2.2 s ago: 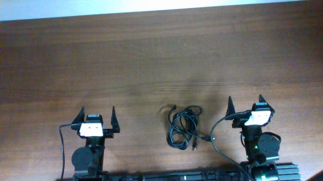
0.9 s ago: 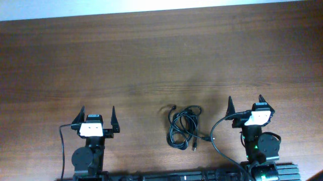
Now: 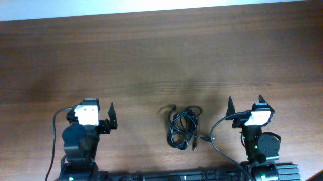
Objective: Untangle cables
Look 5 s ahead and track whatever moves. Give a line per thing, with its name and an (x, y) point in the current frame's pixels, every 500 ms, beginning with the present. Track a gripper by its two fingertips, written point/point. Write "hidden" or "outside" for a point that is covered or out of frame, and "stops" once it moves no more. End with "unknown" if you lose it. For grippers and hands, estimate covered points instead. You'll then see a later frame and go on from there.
black cable bundle: (184, 128) (184, 128) (184, 128) (184, 128) (184, 128) (184, 128) (184, 128) (184, 128) (184, 128) (181, 124) (177, 109)
robot's left gripper: (83, 103)/(111, 103) (95, 93)/(121, 97) (97, 93)/(122, 97) (100, 92)/(125, 97) (117, 82)/(140, 91) (118, 83)/(141, 93) (116, 83)/(139, 93) (115, 81)/(138, 91) (115, 83)/(138, 92) (115, 83)/(138, 92) (128, 78)/(149, 90)
robot's right gripper: (231, 97)/(258, 96) (231, 97)/(258, 96) (231, 97)/(258, 96) (231, 97)/(258, 96) (231, 97)/(258, 96) (231, 97)/(258, 96) (231, 100)/(260, 95) (190, 106)/(202, 96) (176, 133)/(183, 127) (172, 133)/(176, 129) (172, 105)/(172, 105)

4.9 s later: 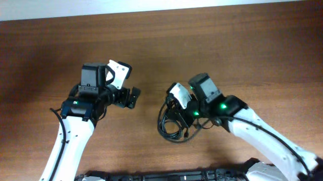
black cable bundle: (178, 119) (177, 71) (164, 73) (160, 75) (159, 77) (158, 79) (160, 74) (151, 58) (154, 66) (159, 74) (158, 74)
robot's left gripper: (117, 82)/(140, 92) (150, 78)/(163, 95) (155, 79)/(155, 80) (127, 68)/(128, 68) (143, 79)/(143, 79) (147, 79)/(148, 80) (150, 69)/(150, 69) (135, 56)/(135, 56) (144, 71)/(144, 71) (150, 76)/(150, 77) (150, 71)/(151, 72)
robot's right gripper: (168, 115)/(168, 115) (170, 68)/(170, 68) (159, 77)/(159, 77) (165, 83)/(174, 71) (164, 85)/(175, 71) (162, 88)/(167, 78) (167, 91)/(167, 91) (162, 93)/(173, 78) (160, 96)/(169, 75) (159, 95)/(165, 77) (164, 96)/(164, 96)

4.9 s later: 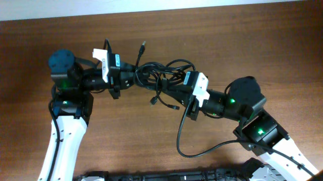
black cable bundle: (161, 76) (142, 62) (148, 54) (155, 57) (154, 60) (147, 67) (156, 86) (154, 90) (146, 84) (158, 80) (176, 76)
robot's left gripper: (150, 72)/(150, 73) (129, 59)/(129, 60) (135, 55)/(135, 55) (146, 58)/(146, 59) (149, 68)/(149, 69) (132, 67)/(132, 68) (149, 76)/(149, 77) (158, 82)/(158, 83) (123, 63)/(123, 64) (144, 63)/(145, 64) (170, 76)/(170, 77)
robot's right gripper: (162, 90)/(162, 90) (175, 100)/(177, 96) (165, 81)/(187, 63) (171, 67)/(196, 56) (171, 61)/(197, 51) (185, 79)/(212, 65) (196, 86)/(223, 68) (172, 99)/(193, 80) (203, 85)/(231, 81) (175, 97)/(194, 75) (203, 75)/(232, 72)

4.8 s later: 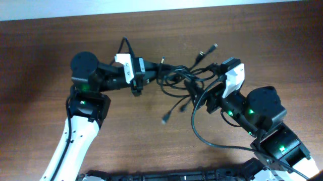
black cable bundle: (183, 79) (167, 71) (168, 67) (186, 71) (190, 72) (180, 72) (183, 77) (186, 81) (187, 84) (182, 83) (184, 84)
robot's left gripper: (168, 68)/(169, 69) (139, 62)/(139, 63) (161, 65)/(162, 66) (168, 72)/(168, 73) (162, 82)/(162, 83) (162, 66)/(162, 67) (167, 69)/(167, 70) (169, 75)/(169, 75) (167, 79)/(167, 80) (167, 71)/(167, 72) (167, 74)/(168, 75)
robot's right gripper: (186, 80)/(212, 66) (218, 82)/(249, 82) (176, 95)/(191, 76) (183, 72)/(183, 72) (235, 49)/(235, 49) (212, 76)/(234, 69) (210, 84)/(233, 77) (215, 80)/(215, 80) (226, 67)/(246, 64) (189, 91)/(201, 86) (198, 82)/(203, 80)

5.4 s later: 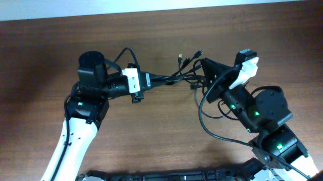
black cable bundle: (189, 81) (191, 79) (173, 77) (155, 75) (143, 68) (149, 61) (156, 61) (160, 61) (172, 72) (169, 73) (157, 75)
robot's left gripper: (167, 79)/(167, 80) (161, 86)/(161, 86) (142, 76)/(143, 77) (120, 64)/(121, 64) (120, 49)/(120, 49) (128, 45)/(128, 46) (130, 41)/(130, 41) (137, 57)/(137, 57) (155, 74)/(155, 75) (136, 64)/(136, 65) (142, 72)/(142, 73)
robot's right gripper: (204, 59)/(204, 59) (241, 47)/(241, 47) (247, 68)/(248, 68) (228, 73)/(249, 74) (172, 107)/(182, 88) (163, 95)/(168, 82) (171, 91)/(171, 91) (175, 69)/(176, 69) (191, 46)/(192, 46) (202, 64)/(206, 61) (184, 89)/(200, 68)

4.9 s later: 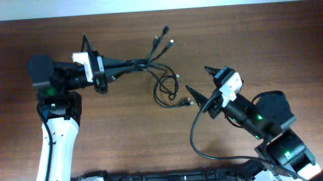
black cable bundle: (155, 73) (166, 82) (169, 66) (175, 63) (183, 65) (187, 67) (186, 70) (178, 69) (175, 76) (185, 91) (183, 89)
robot's left gripper: (134, 64)/(135, 65) (152, 69)/(153, 70) (142, 38)/(142, 39) (161, 55)/(161, 55) (165, 51)/(170, 73) (165, 48)/(175, 70) (169, 54)/(169, 54) (147, 42)/(147, 42) (167, 71)/(167, 71) (170, 52)/(175, 89) (149, 53)/(151, 88)
robot's right gripper: (187, 86)/(203, 68) (175, 98)/(187, 77) (161, 112)/(167, 85) (164, 69)/(183, 49) (170, 62)/(170, 61) (181, 51)/(181, 51) (181, 58)/(181, 58) (194, 69)/(194, 69) (179, 86)/(197, 59) (184, 70)/(184, 69) (189, 63)/(190, 63)

